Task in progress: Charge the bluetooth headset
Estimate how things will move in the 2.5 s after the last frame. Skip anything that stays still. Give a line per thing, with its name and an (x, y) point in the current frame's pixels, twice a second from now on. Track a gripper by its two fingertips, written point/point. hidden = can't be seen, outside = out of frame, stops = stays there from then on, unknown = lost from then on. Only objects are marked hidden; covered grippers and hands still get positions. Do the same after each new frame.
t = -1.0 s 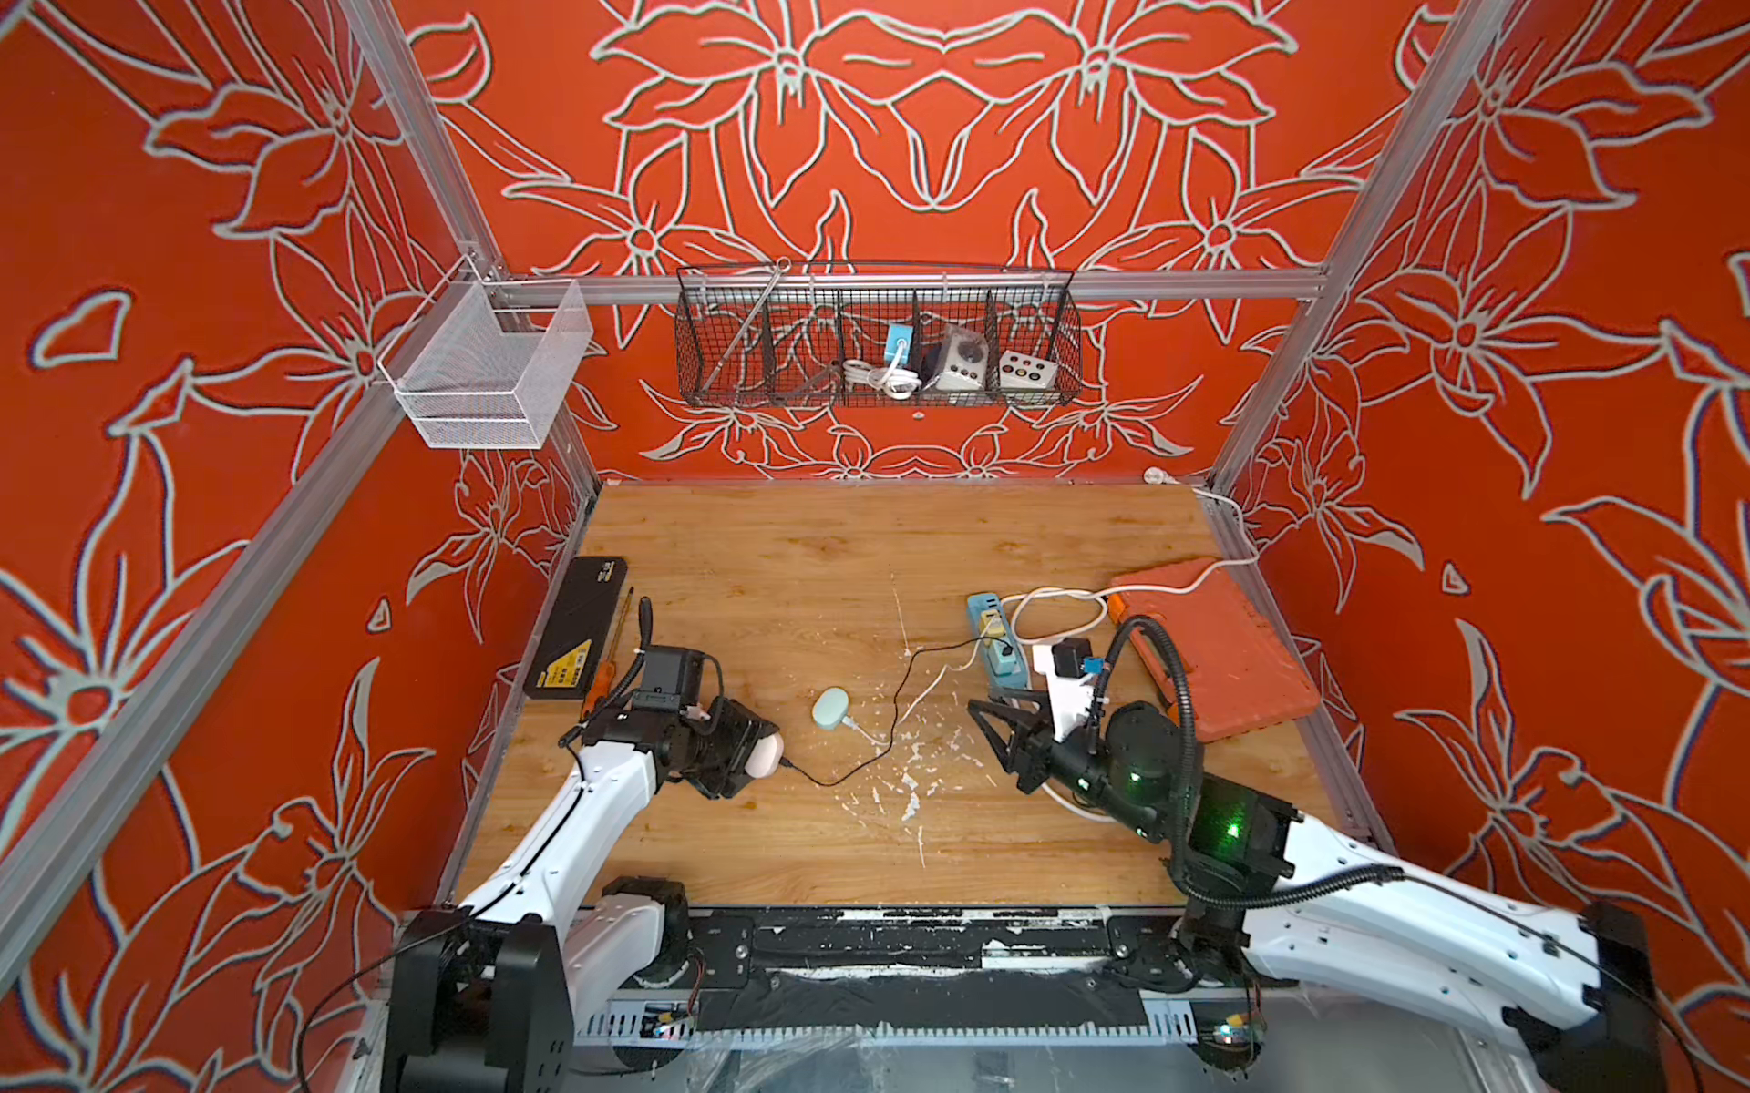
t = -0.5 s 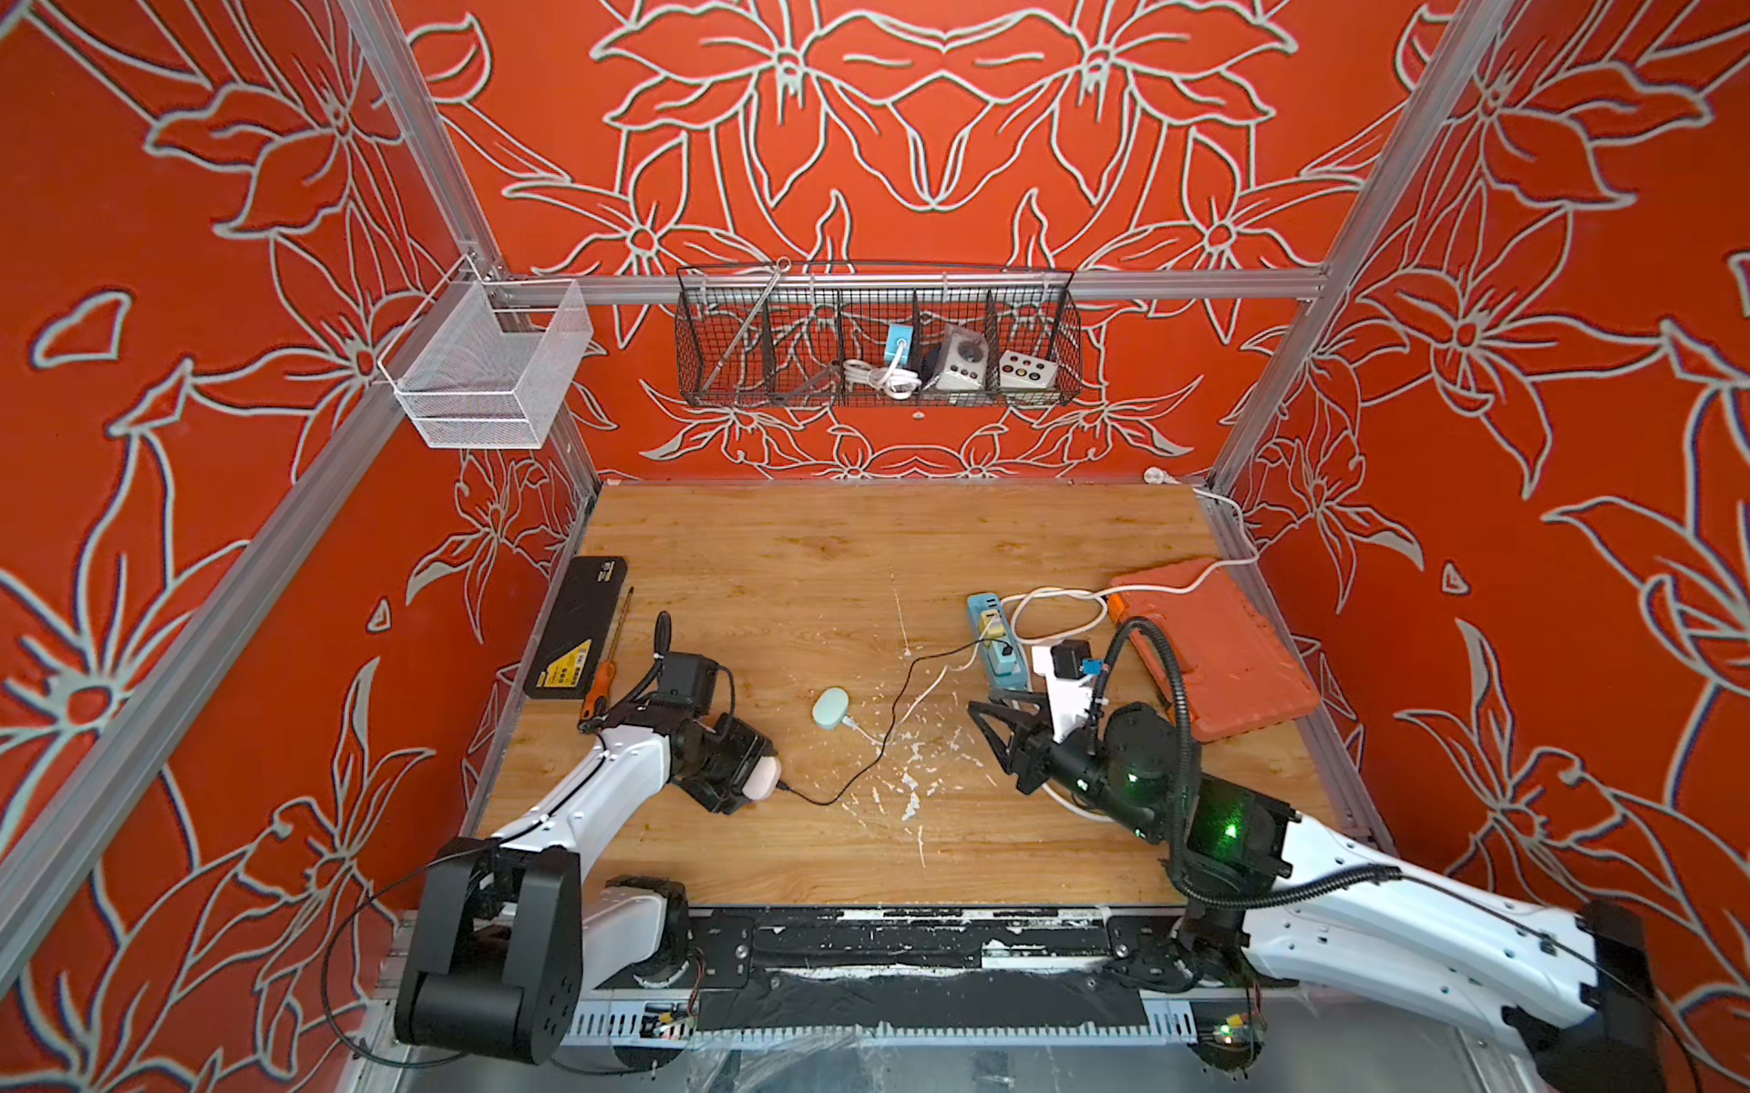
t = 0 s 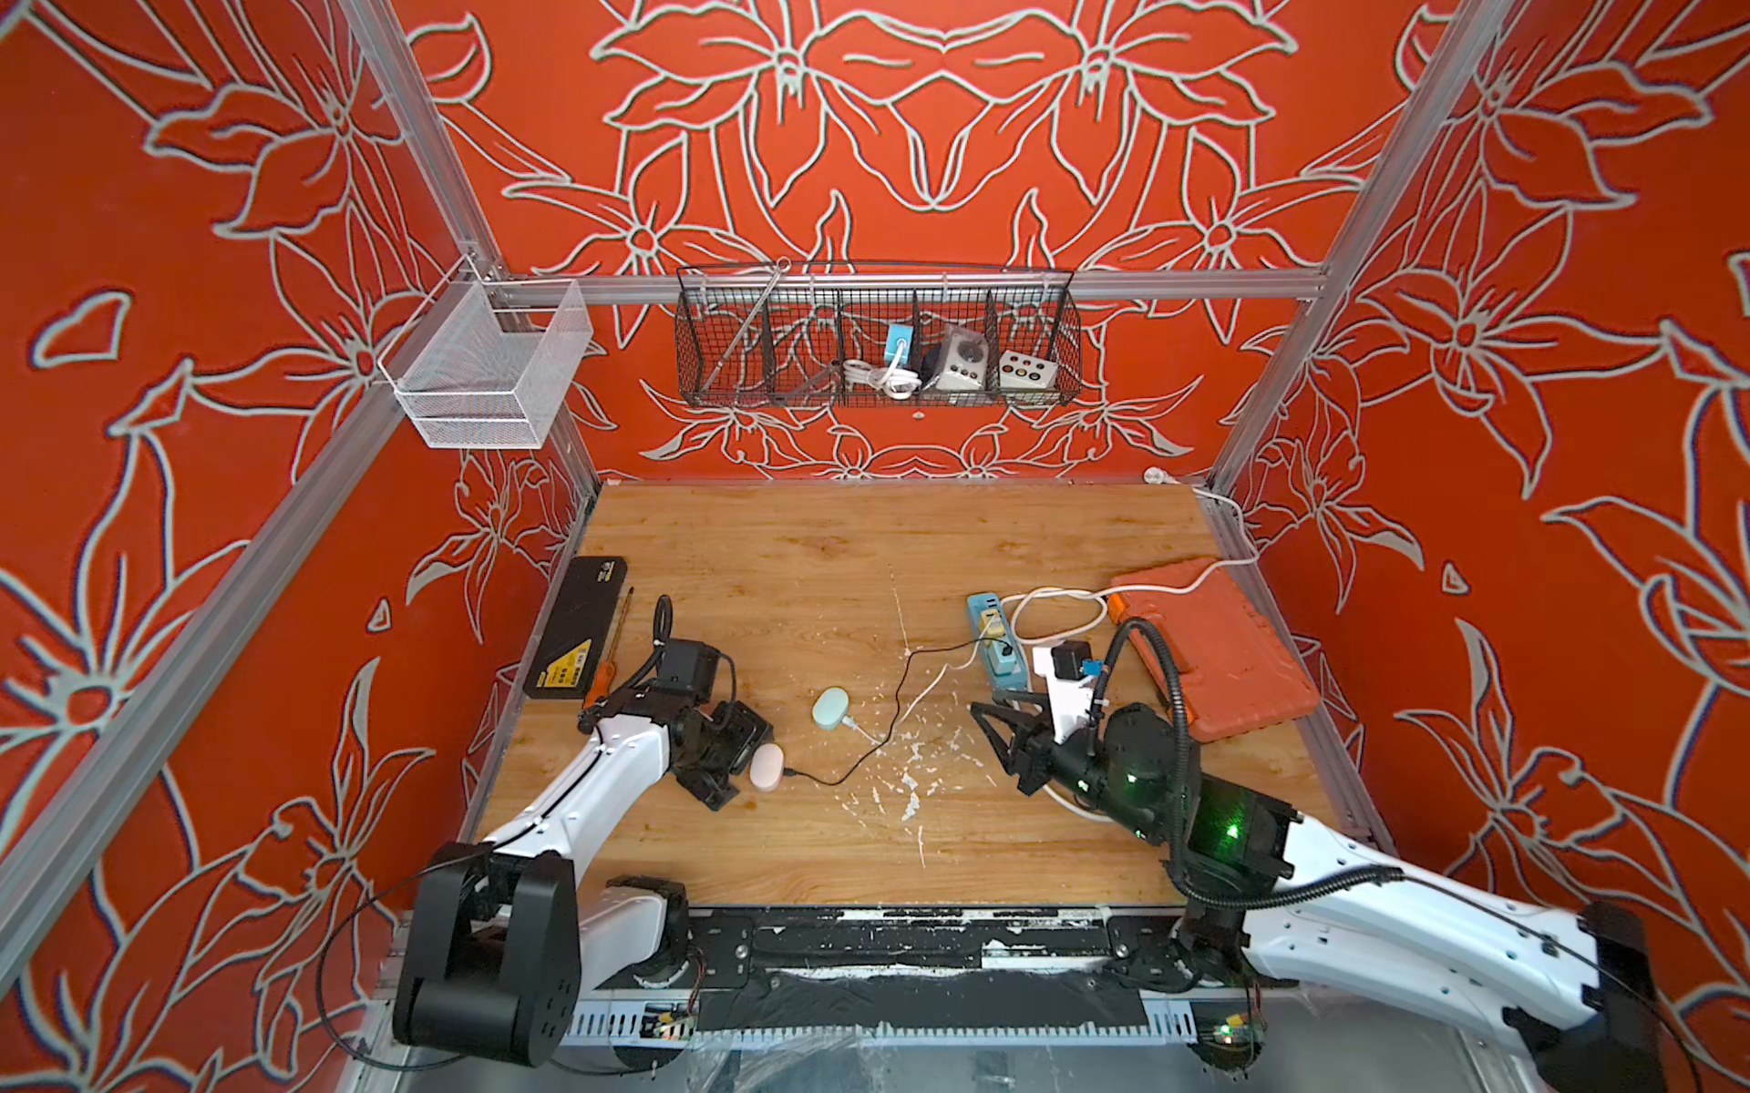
robot's left gripper: (739, 788)/(770, 740) (688, 688)/(745, 640) (662, 664)/(729, 643) (657, 669)/(717, 656) (675, 653)/(740, 647) unknown
robot's right gripper: (973, 706)/(993, 695) (1020, 632)/(1091, 624) (1134, 617)/(1212, 628) (1136, 649)/(1207, 654) (1133, 639)/(1203, 646) unknown

